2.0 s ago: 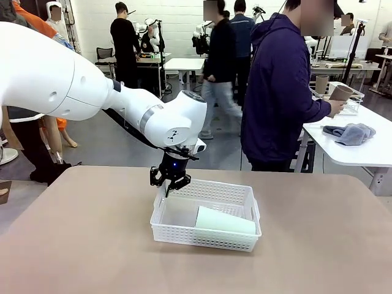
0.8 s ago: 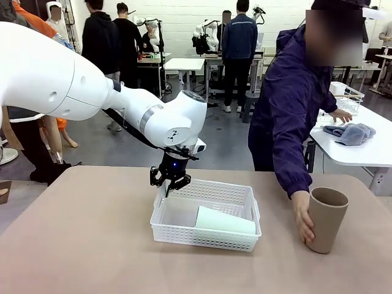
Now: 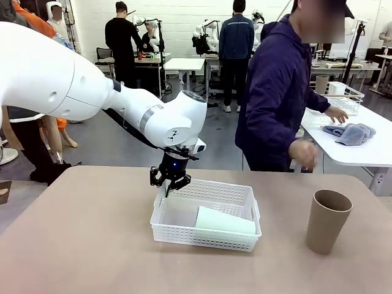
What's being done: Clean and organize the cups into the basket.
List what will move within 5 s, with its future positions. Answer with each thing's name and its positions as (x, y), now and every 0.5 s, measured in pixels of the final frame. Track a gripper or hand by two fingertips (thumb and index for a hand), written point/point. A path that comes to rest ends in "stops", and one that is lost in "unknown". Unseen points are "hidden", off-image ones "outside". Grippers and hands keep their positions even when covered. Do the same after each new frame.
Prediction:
brown cup: (327, 222) (327, 222) (327, 222) (327, 222) (326, 221) (325, 221) (323, 220) (321, 219) (318, 219) (320, 210) (339, 171)
brown cup: (321, 86) hidden hidden hidden hidden (342, 75) hidden hidden hidden hidden hidden
blue-gray cloth: (350, 134) (350, 130) (347, 120) (333, 81) (337, 91) (341, 100) (346, 95) (351, 90) (344, 87) (340, 91) (340, 90)
hand on the left: (317, 152)/(314, 165) (336, 135)/(338, 144) (349, 114)/(355, 119) (336, 75)/(342, 77) (339, 82)/(346, 85) (343, 89)/(350, 92) (349, 85)/(357, 89) (354, 80)/(364, 86) (346, 77)/(355, 80) (341, 80)/(349, 83) (339, 79)/(348, 81)
hand on the right: (334, 122)/(342, 123) (335, 104)/(339, 103) (336, 89)/(337, 88) outside outside (336, 68)/(344, 69) outside outside outside outside outside
robot's right gripper: outside (382, 195)/outside (370, 219)/(390, 242) (367, 221)/(386, 245) (349, 232)/(368, 256) (330, 230)/(347, 253) (320, 227)/(335, 249) (308, 222)/(321, 242) (300, 222)/(310, 239) (300, 230)/(301, 231) (317, 183)/(325, 197)

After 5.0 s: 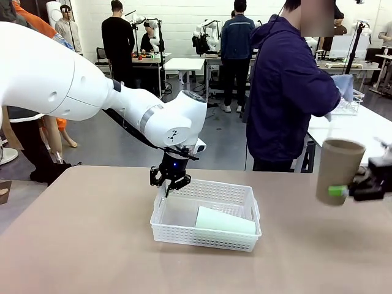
brown cup: (339, 171) (353, 138) (336, 137) (285, 139) (239, 162) (228, 187) (225, 195) (223, 201) (223, 203) stops
brown cup: hidden hidden hidden hidden hidden hidden hidden hidden hidden (351, 72) (337, 83)
blue-gray cloth: (340, 90) (346, 90) (348, 82) (342, 89) hidden (349, 107) (341, 106) (339, 105) (343, 104) (348, 103) (339, 118)
hand on the left: (339, 79)/(348, 81) (347, 83)/(358, 89) (353, 70)/(364, 75) (341, 80)/(349, 85) outside outside outside outside outside (347, 88)/(358, 92) (349, 102)/(355, 108)
hand on the right: outside (334, 79)/(339, 81) outside outside outside outside outside outside outside (343, 69)/(352, 70) (330, 82)/(337, 85)
robot's right gripper: (317, 183)/(325, 197) (331, 147)/(339, 159) (329, 152)/(337, 163) (270, 140)/(274, 153) (239, 179)/(242, 190) (231, 196)/(235, 209) (228, 199)/(231, 213) (227, 193)/(231, 209) (262, 165)/(269, 182) (346, 167)/(357, 189) (387, 172)/outside

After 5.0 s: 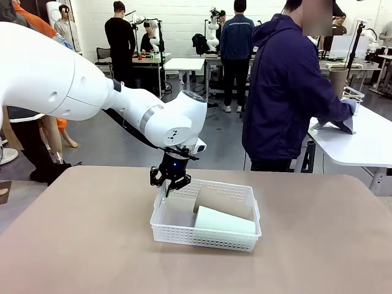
brown cup: (337, 83) (334, 100) (337, 105) (325, 169) (321, 204) (321, 219) stops
blue-gray cloth: (339, 118) (340, 132) (337, 135) (337, 135) (337, 135) (337, 135) (337, 135) (340, 135) (348, 127) (360, 117) (356, 123)
hand on the left: (349, 102)/(355, 108) (337, 138)/(342, 142) (337, 108)/(345, 112) (323, 164)/(321, 184) (313, 189)/(303, 216) (308, 192)/(291, 221) (327, 135)/(326, 145) (329, 132)/(333, 139) (364, 112)/(366, 120) (360, 109)/(361, 116) (363, 124)/(367, 128)
hand on the right: (330, 82)/(337, 85) (329, 96)/(336, 100) (331, 97)/(351, 103) (330, 113)/(342, 115) (332, 119)/(340, 121) (336, 118)/(342, 122) (331, 120)/(336, 119) outside (341, 92)/(345, 92) (332, 90)/(337, 89) outside
robot's right gripper: (387, 172)/outside (386, 173)/outside (387, 172)/outside (387, 172)/outside (387, 172)/outside (387, 172)/outside (378, 190)/(389, 209) (360, 221)/(373, 243) (346, 224)/(358, 247) (334, 219)/(342, 240) (320, 214)/(327, 235)

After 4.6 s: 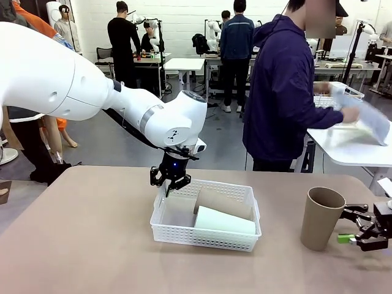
brown cup: (321, 219) (320, 218) (319, 217) (318, 216) (334, 190) (363, 142) (359, 139) (334, 145) (277, 163) (231, 179) (231, 186)
blue-gray cloth: (363, 115) (355, 125) (347, 135) (350, 135) (345, 133) (339, 129) hidden hidden hidden (345, 132) (345, 132)
hand on the left: (356, 110)/(358, 116) (364, 128)/(369, 131) (372, 146)/(380, 146) (351, 137)/(358, 141) (337, 123)/(339, 125) outside outside outside outside (348, 142)/(359, 150) (351, 143)/(362, 151)
robot's right gripper: (330, 218)/(338, 239) (318, 215)/(326, 236) (308, 216)/(316, 237) (304, 216)/(311, 234) (314, 203)/(320, 219) (348, 144)/(354, 157) (347, 145)/(353, 158) (317, 131)/(323, 147) (253, 158)/(257, 173) (232, 185)/(238, 200) (229, 197)/(234, 211)

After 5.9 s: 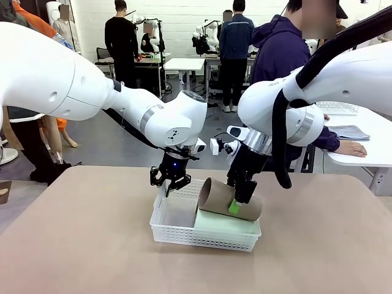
robot's right gripper: (225, 197)/(230, 212) (231, 177)/(236, 193) (302, 140)/(311, 160) (352, 172)/(363, 195) (351, 171)/(362, 194) (351, 170)/(362, 194) (351, 170)/(362, 194) outside outside outside outside

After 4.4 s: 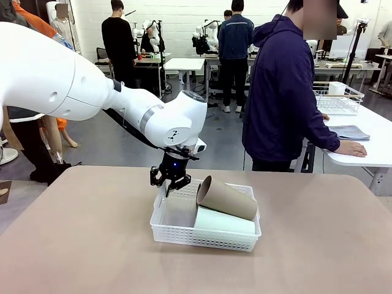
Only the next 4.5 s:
white plastic basket: (206, 217) (203, 216) (145, 210) (100, 207) (85, 207) stops
mint green cup: (224, 226) (221, 225) (159, 220) (114, 216) (100, 215) (100, 216) stops
brown cup: (224, 205) (222, 204) (165, 200) (122, 197) (110, 196) stops
brown cup: (226, 198) (224, 197) (167, 194) (123, 191) (109, 189) stops
robot's left gripper: (166, 196)/(164, 195) (166, 195)/(164, 195) (114, 189)/(112, 189) (72, 189)/(70, 188) (58, 190)/(54, 189) (65, 190)/(47, 187) (70, 188)/(42, 182) (69, 168)/(38, 166) (54, 146)/(11, 143) (63, 177)/(25, 170)

